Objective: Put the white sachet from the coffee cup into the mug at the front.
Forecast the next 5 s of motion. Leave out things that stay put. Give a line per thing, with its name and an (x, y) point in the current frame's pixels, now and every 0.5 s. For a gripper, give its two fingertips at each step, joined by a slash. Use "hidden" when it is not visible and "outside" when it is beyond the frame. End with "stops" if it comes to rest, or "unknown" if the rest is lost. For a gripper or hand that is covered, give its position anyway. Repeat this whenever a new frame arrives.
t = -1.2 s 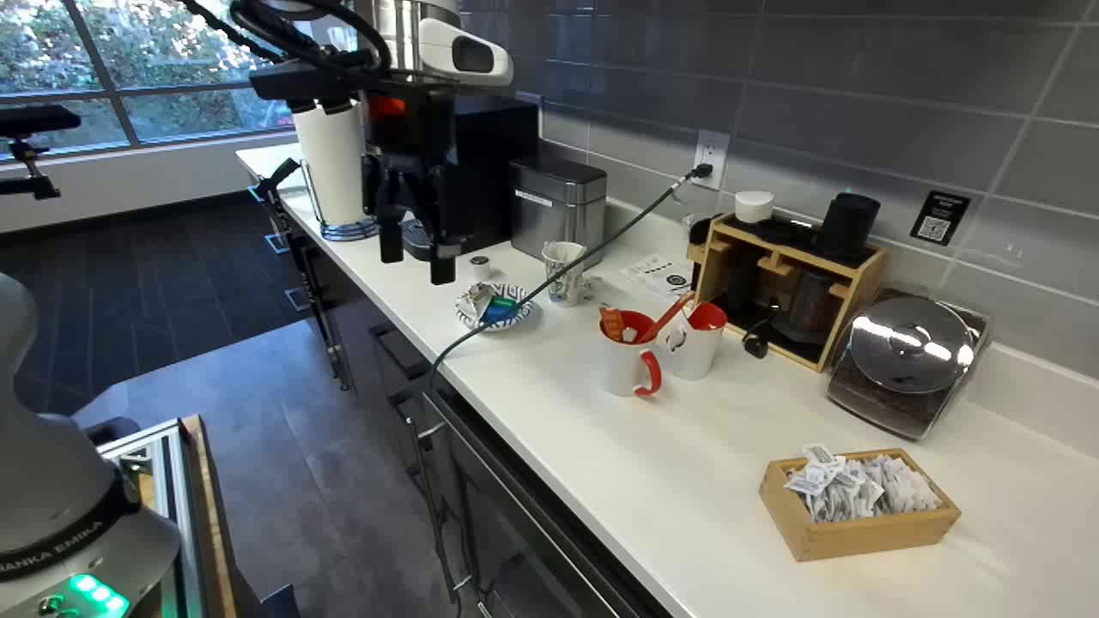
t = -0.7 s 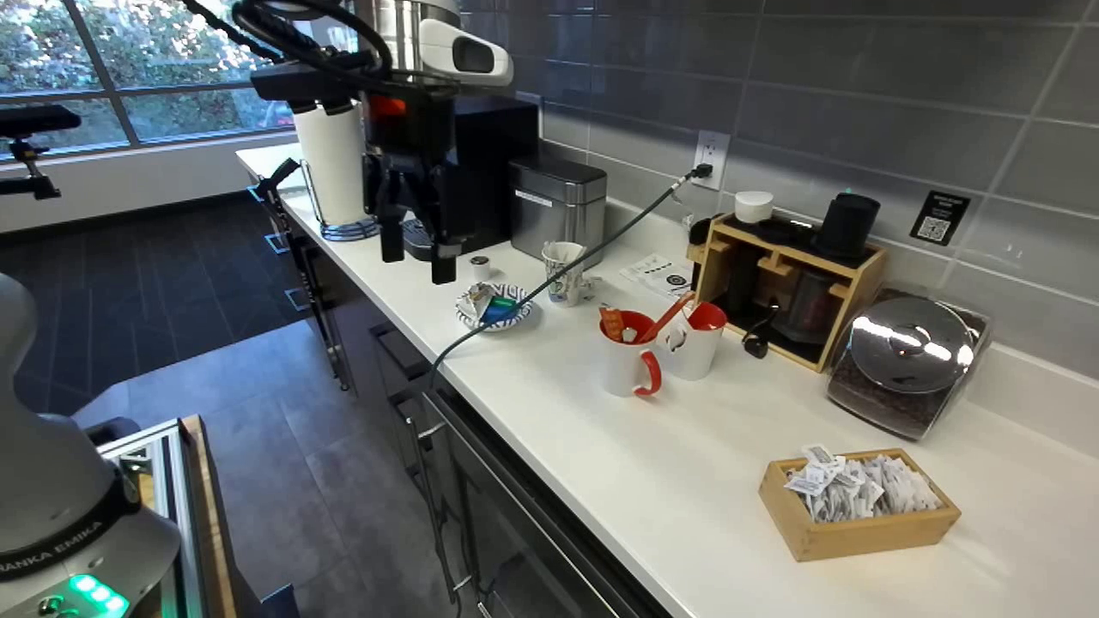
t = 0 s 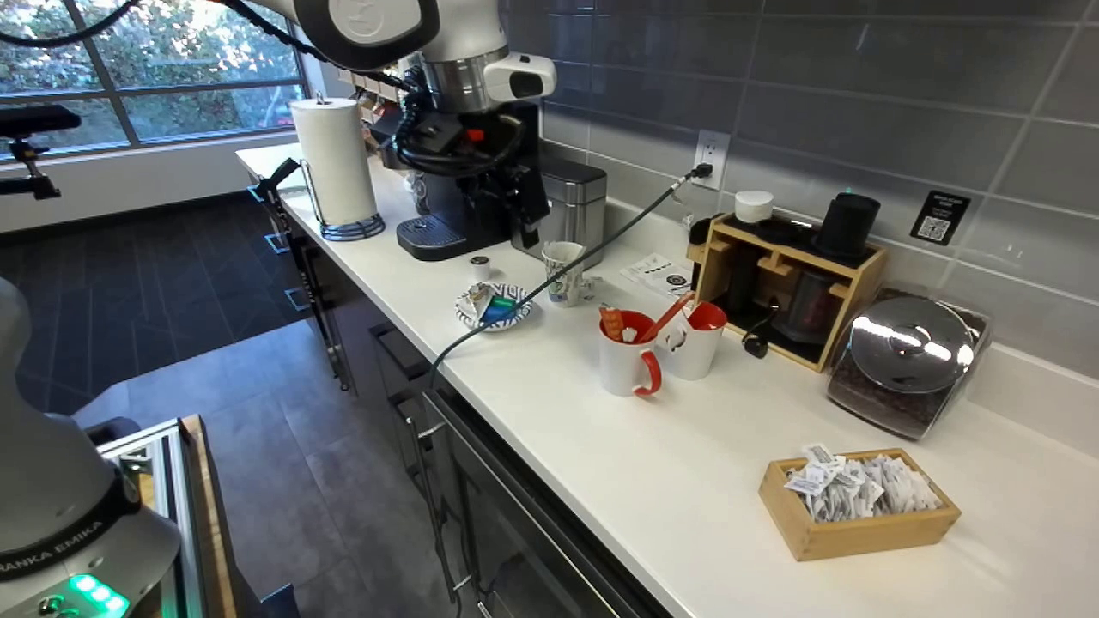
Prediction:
white sachet: (556, 273) (556, 273) (556, 273) (556, 273) (556, 273) (556, 273) (556, 273) (556, 273) (556, 271) (555, 258) (550, 226)
gripper: (532, 245)/(490, 228) (530, 247)/(490, 231) (531, 230)/(496, 213) (514, 243)/(483, 225) (534, 253)/(501, 235) (549, 251)/(514, 235) (552, 253)/(522, 239) (546, 255)/(534, 249) (548, 248)/(546, 247) (547, 236)/(545, 236) (536, 206)/(533, 206)

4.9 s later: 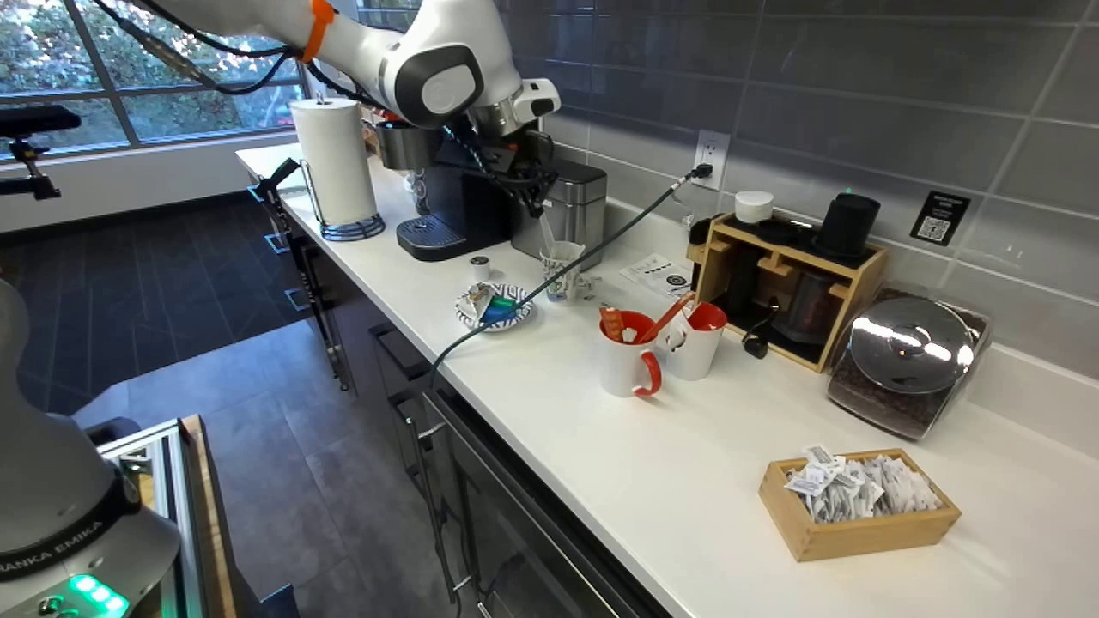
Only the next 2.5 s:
white sachet: (549, 237) (552, 200) (561, 216) (601, 272) (621, 307) (613, 343)
gripper: (538, 216)/(536, 215) (540, 172)/(537, 171) (550, 187)/(547, 186) (587, 246)/(584, 244) (605, 270)/(602, 269) (603, 291)/(589, 277)

